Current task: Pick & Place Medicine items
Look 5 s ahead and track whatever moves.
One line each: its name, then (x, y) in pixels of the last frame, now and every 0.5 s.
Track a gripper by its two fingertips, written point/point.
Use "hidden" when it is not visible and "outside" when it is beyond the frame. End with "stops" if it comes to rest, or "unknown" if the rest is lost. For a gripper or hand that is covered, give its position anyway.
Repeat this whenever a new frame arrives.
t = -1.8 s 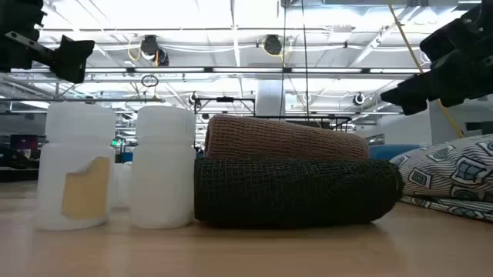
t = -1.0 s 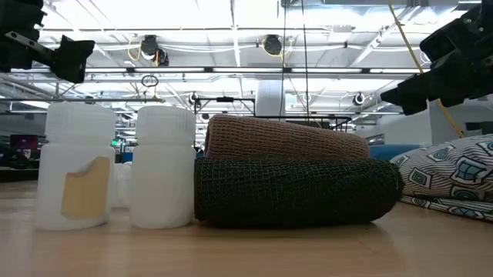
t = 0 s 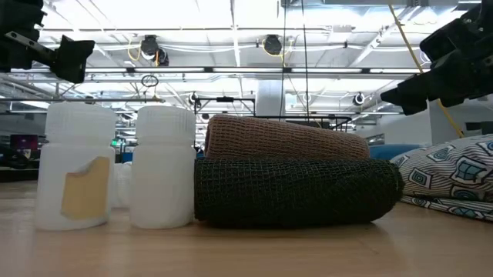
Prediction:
robot's left gripper: (94, 44)/(34, 11) (94, 44)/(34, 11) (94, 44)/(34, 11) (94, 44)/(34, 11) (94, 44)/(34, 11) (94, 44)/(34, 11) (94, 44)/(34, 11) (94, 44)/(34, 11) (99, 38)/(46, 5) (99, 32)/outside (108, 43)/(66, 11)

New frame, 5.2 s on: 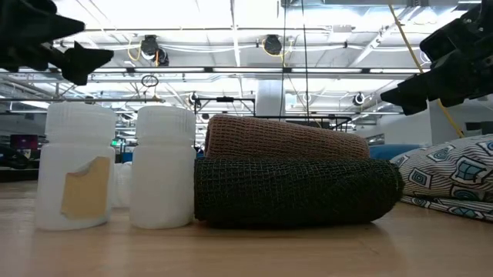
patterned striped cloth: (459, 177) (459, 177) (459, 177) (459, 177) (459, 177) (459, 177) (459, 177) (457, 178) (452, 180) (441, 181) (425, 181)
dark green bandage roll: (297, 192) (297, 192) (297, 192) (297, 192) (297, 192) (297, 192) (297, 192) (297, 192) (295, 193) (269, 194) (226, 194)
tan bandage roll: (286, 147) (286, 147) (286, 147) (286, 147) (286, 147) (286, 147) (286, 147) (286, 147) (282, 147) (254, 149) (211, 151)
plain white pill bottle: (163, 168) (163, 168) (163, 168) (163, 168) (163, 168) (163, 168) (163, 168) (163, 168) (162, 168) (130, 168) (77, 167)
white pill bottle with tan label: (76, 167) (76, 167) (76, 167) (76, 167) (76, 167) (76, 167) (76, 167) (76, 167) (76, 167) (54, 167) (18, 167)
robot's left gripper: (116, 54)/(86, 28) (119, 42)/(97, 14) (120, 46)/(99, 15) (120, 53)/(100, 23) (120, 59)/(100, 31) (120, 60)/(100, 33) (120, 70)/(100, 48) (120, 70)/(100, 49) (121, 73)/(105, 52) stops
robot's right gripper: (397, 98)/(384, 106) (398, 99)/(384, 105) (391, 51)/(378, 66) (393, 17)/(378, 35) outside outside outside outside outside (469, 171)/(483, 214) (433, 124)/(431, 175)

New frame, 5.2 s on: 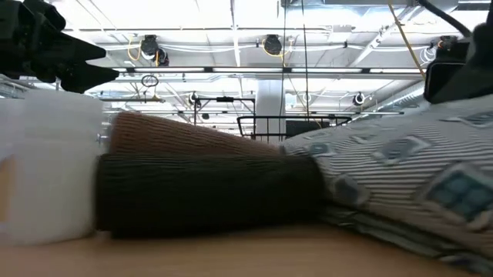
patterned striped cloth: (419, 182) (407, 177) (408, 179) (408, 179) (408, 176) (397, 151) (384, 94) (364, 49) (329, 46) (305, 46) (298, 51)
dark green bandage roll: (209, 195) (173, 195) stops
tan bandage roll: (194, 152) (168, 153) stops
plain white pill bottle: (56, 167) (15, 165) stops
robot's right gripper: (430, 105)/(425, 165) (414, 123)/(415, 178) (421, 151)/(425, 201) (424, 184)/(428, 212) (424, 195)/(423, 201) (393, 129)/(391, 136) (380, 24)/(376, 32) outside (340, 7)/(338, 12) (327, 18)/(325, 22) (322, 25)/(321, 29)

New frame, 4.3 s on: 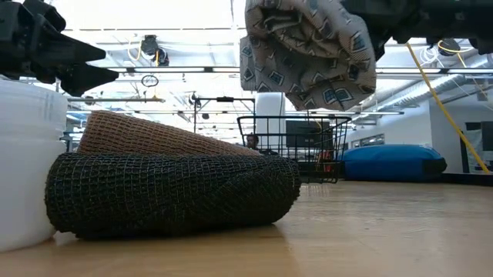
patterned striped cloth: (308, 45) (301, 49) (294, 53) (287, 58) (286, 56) (283, 56) (281, 65) (284, 108) (290, 137) (291, 148) (290, 149)
robot's right gripper: (331, 14)/(329, 18) (324, 22)/(323, 26) (318, 28)/(317, 32) (312, 36)/(311, 39) (310, 38)/(310, 41) (312, 50)/(311, 52) (297, 49)/(296, 51) (297, 85)/(297, 87) (298, 113)/(298, 115) (297, 124)/(298, 127) (296, 119)/(298, 125)

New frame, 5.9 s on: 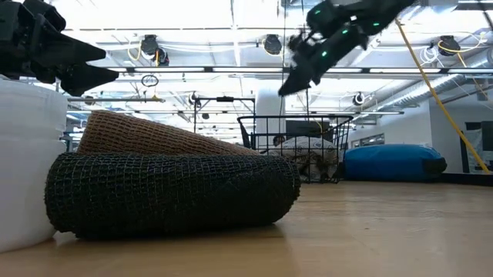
robot's right gripper: (280, 97)/(284, 98) (316, 159)/(317, 157) (305, 139)/(306, 138) (328, 135)/(328, 135) (330, 155)/(329, 155) (301, 119)/(301, 118) (302, 147)/(302, 147) (305, 158)/(305, 158) (313, 134)/(313, 134) (314, 155)/(314, 155) (305, 133)/(305, 133)

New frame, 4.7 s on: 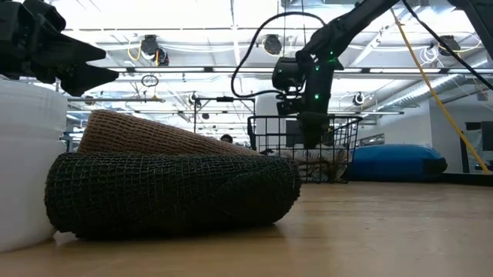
robot's right gripper: (310, 152)/(310, 152) (295, 110)/(295, 110) (297, 94)/(297, 94) (300, 130)/(300, 130) (301, 131)/(301, 131) (301, 107)/(301, 107) (312, 68)/(312, 68) (338, 54)/(338, 54) (364, 27)/(364, 27) outside (391, 8)/(391, 8)

